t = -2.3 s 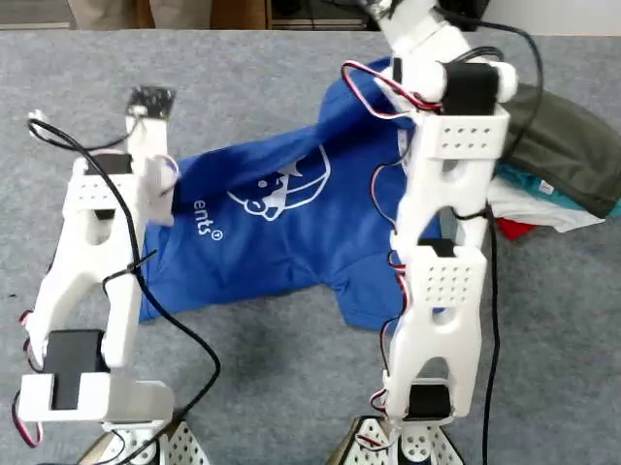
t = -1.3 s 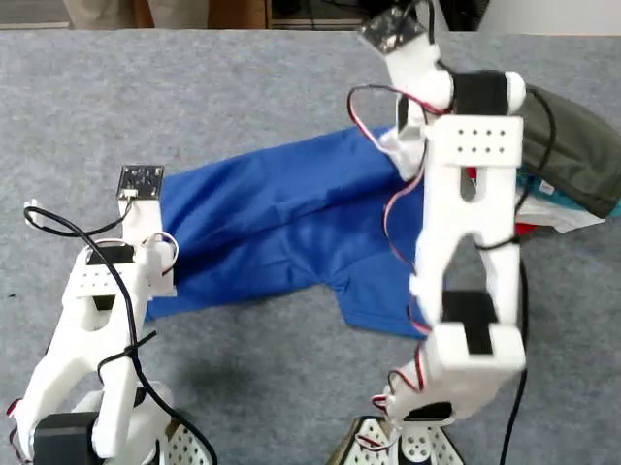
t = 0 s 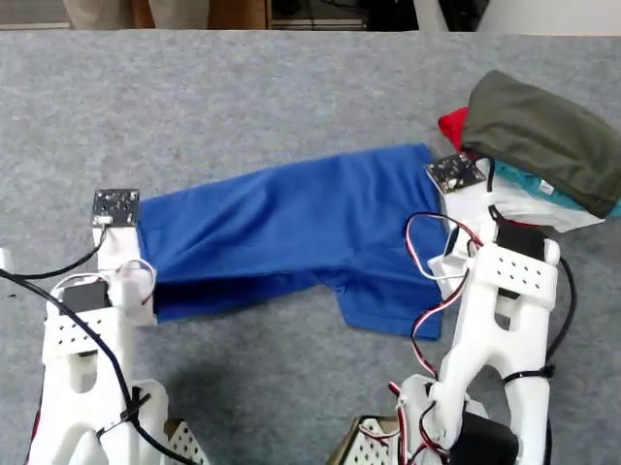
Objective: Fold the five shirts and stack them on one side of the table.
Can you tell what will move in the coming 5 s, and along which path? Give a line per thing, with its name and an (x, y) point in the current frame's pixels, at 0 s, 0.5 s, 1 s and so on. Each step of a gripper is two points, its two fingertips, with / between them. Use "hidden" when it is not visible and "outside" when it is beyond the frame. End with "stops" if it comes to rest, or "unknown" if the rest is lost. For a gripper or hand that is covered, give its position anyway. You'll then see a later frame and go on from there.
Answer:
left gripper: (152, 310)/(147, 312) (156, 325)/(150, 327) (154, 318)/(142, 325) (135, 288)/(119, 301) (155, 286)/(141, 298) (175, 284)/(163, 295) (179, 284)/(167, 294) (177, 282)/(166, 293) (177, 282)/(166, 293) (170, 263)/(160, 274) (161, 240)/(152, 250)
right gripper: (445, 286)/(450, 283) (444, 292)/(449, 288) (438, 297)/(448, 290) (432, 286)/(451, 273) (403, 295)/(424, 280) (374, 303)/(397, 288) (367, 317)/(390, 302) (370, 306)/(382, 298) (370, 325)/(377, 319) (381, 282)/(388, 277) (396, 222)/(402, 217)

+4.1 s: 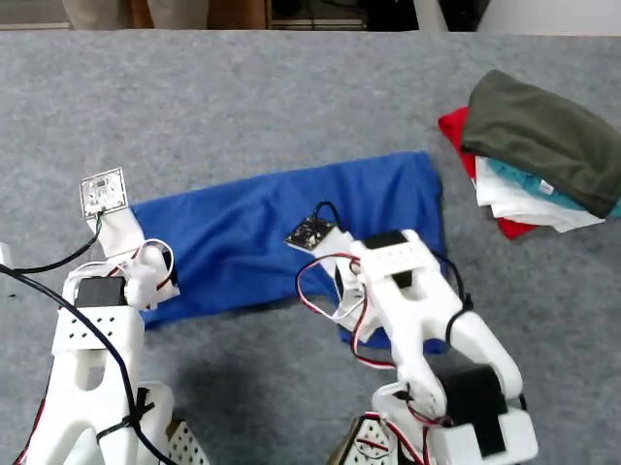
left gripper: (177, 282)/(166, 293) (168, 259)/(158, 269) (159, 236)/(150, 246) (146, 222)/(138, 232) (129, 219)/(121, 228) (122, 221)/(115, 230) (125, 240)/(117, 249) (127, 260)/(120, 268) (129, 267)/(122, 276) stops
right gripper: (370, 330)/(376, 325) (384, 270)/(391, 265) (399, 210)/(405, 205) (409, 170)/(416, 166) (410, 157)/(422, 150) (404, 172)/(422, 158) (399, 240)/(416, 222) (395, 308)/(411, 285) (393, 333)/(406, 311) (394, 328)/(402, 310) (394, 317)/(400, 305)

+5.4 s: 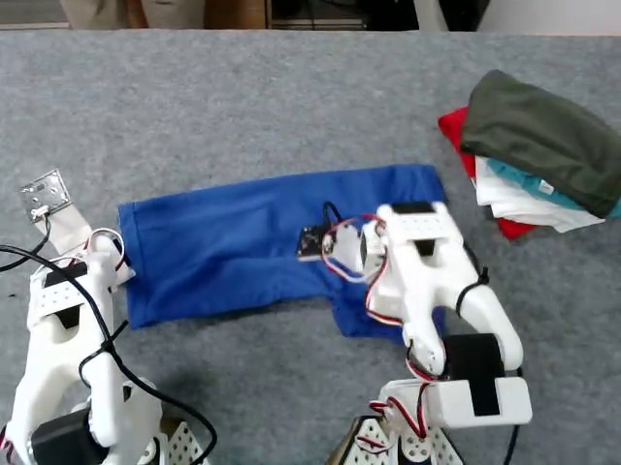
blue t-shirt: (295, 247) (280, 241) (278, 237) stops
left gripper: (131, 267)/(124, 276) (131, 267)/(124, 276) (131, 267)/(124, 276) (131, 267)/(124, 276) (126, 258)/(119, 265) (120, 233)/(108, 242) (137, 237)/(115, 258) (152, 241)/(122, 266) (158, 251)/(129, 269) (152, 252)/(137, 260) (152, 252)/(146, 256)
right gripper: (395, 306)/(398, 300) (379, 248)/(382, 242) (356, 225)/(359, 219) (360, 209)/(371, 187) (374, 233)/(391, 209) (443, 254)/(461, 235) (483, 322)/(501, 306) (470, 343)/(488, 327) (464, 339)/(482, 325) stops

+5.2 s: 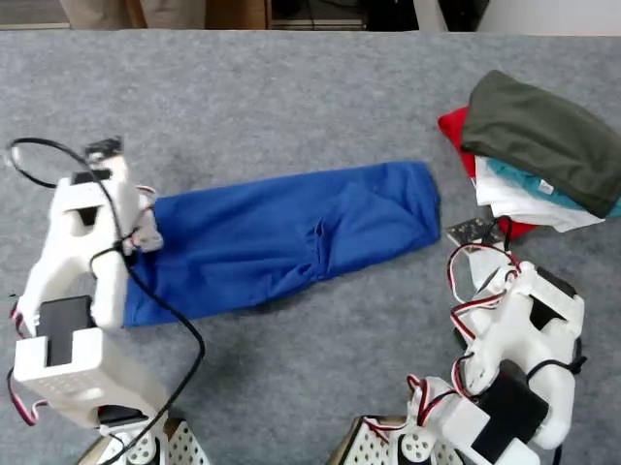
blue t-shirt: (274, 238) (222, 246) (253, 240) (291, 236) (302, 230) (307, 228) stops
left gripper: (154, 252)/(148, 256) (93, 257)/(87, 261) (181, 213)/(176, 216) (293, 205)/(287, 206) (345, 201)/(339, 202) (362, 203)/(345, 200) (341, 170)/(313, 169) (213, 139)/(181, 146) (145, 207)/(116, 222) (115, 288)/(100, 304) (106, 323)/(98, 338)
right gripper: (465, 338)/(483, 324) (465, 338)/(483, 324) (465, 338)/(483, 324) (465, 338)/(483, 324) (465, 338)/(483, 324) (465, 338)/(483, 324) (466, 337)/(484, 323) (458, 304)/(478, 290) (376, 225)/(396, 204) (346, 207)/(365, 189) (335, 203)/(343, 194)

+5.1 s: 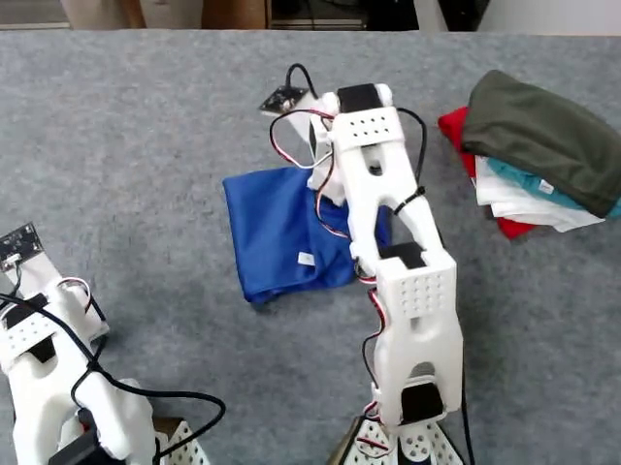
left gripper: (107, 324)/(99, 338) (107, 324)/(99, 338) (128, 299)/(118, 313) (156, 268)/(141, 282) (183, 237)/(165, 251) (202, 218)/(183, 232) (220, 203)/(199, 215) (237, 187)/(216, 198) stops
right gripper: (335, 204)/(341, 199) (364, 215)/(370, 209) (372, 220)/(381, 211) (375, 224)/(389, 210) (379, 228)/(396, 209) (387, 239)/(405, 219) (396, 252)/(413, 231) (406, 266)/(421, 243) (388, 250)/(400, 227) (357, 242)/(366, 220) (344, 239)/(351, 219)

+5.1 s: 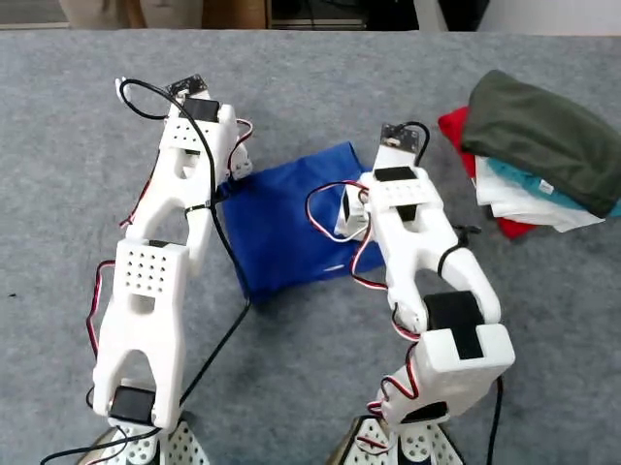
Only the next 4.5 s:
blue t-shirt: (305, 222) (306, 222) (303, 222) (300, 223) (300, 223) (306, 216) (355, 172) (452, 103) (516, 87) (539, 109)
left gripper: (241, 185)/(219, 196) (241, 185)/(219, 196) (241, 185)/(219, 196) (241, 185)/(219, 196) (241, 185)/(219, 196) (231, 180)/(206, 196) (208, 172)/(179, 196) (196, 171)/(169, 197) stops
right gripper: (343, 238)/(349, 219) (346, 232)/(354, 208) (339, 234)/(346, 213) (331, 235)/(338, 219) (336, 234)/(341, 223) (355, 220)/(358, 214) (391, 169)/(394, 163) (463, 105)/(466, 100) (535, 101)/(538, 95) (581, 132)/(584, 125)

